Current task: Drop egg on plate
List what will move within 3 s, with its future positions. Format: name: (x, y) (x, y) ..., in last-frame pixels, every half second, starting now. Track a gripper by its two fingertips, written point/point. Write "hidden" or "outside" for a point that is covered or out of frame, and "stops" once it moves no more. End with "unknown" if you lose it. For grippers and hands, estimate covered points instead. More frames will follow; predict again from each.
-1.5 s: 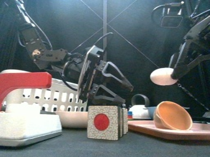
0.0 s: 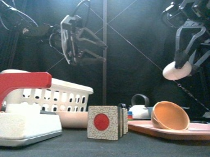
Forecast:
white egg: (177, 70) (178, 75) (180, 82) (185, 100) (194, 115) (201, 118) (201, 119)
left gripper: (106, 48)/(105, 60) (95, 40)/(95, 53) (92, 38)/(93, 51) stops
right gripper: (178, 68)/(189, 74) (177, 74)/(190, 79) (177, 83)/(193, 87) (182, 102)/(197, 104) (187, 117)/(204, 117) (182, 115)/(209, 116) (182, 113)/(209, 114)

